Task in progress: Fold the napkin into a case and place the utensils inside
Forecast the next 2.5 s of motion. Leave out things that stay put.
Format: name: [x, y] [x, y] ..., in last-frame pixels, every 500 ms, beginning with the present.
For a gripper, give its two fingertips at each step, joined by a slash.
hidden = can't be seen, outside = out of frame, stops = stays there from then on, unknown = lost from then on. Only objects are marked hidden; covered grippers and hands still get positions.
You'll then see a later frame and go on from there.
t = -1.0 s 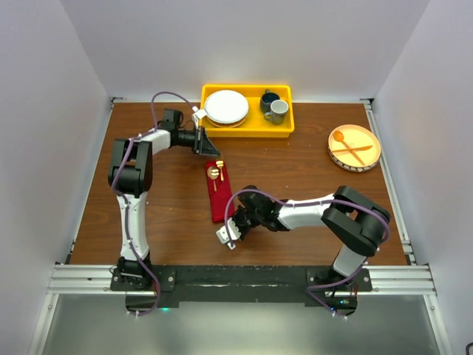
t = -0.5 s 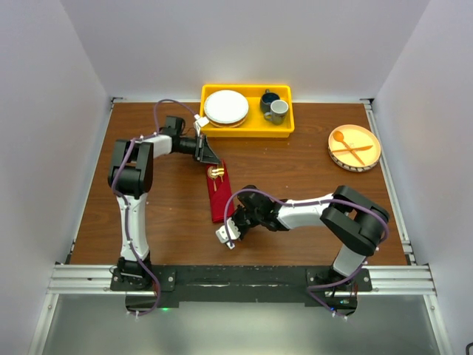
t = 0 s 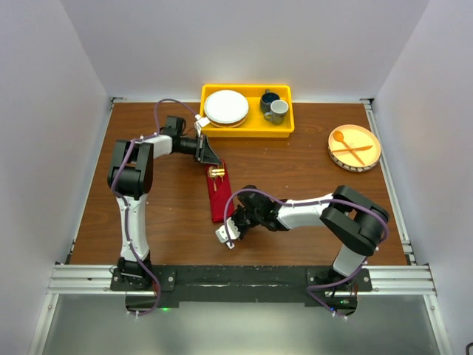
robot's left gripper: [221, 162]/[221, 162] [222, 165]/[222, 165] [219, 159]/[222, 161] [207, 120]/[218, 133] [159, 93]/[180, 104] [156, 147]/[176, 155]
robot's right gripper: [224, 224]/[223, 224] [224, 224]/[223, 224] [224, 224]/[223, 224] [226, 227]/[223, 221] [230, 205]/[227, 184] [288, 161]/[306, 149]

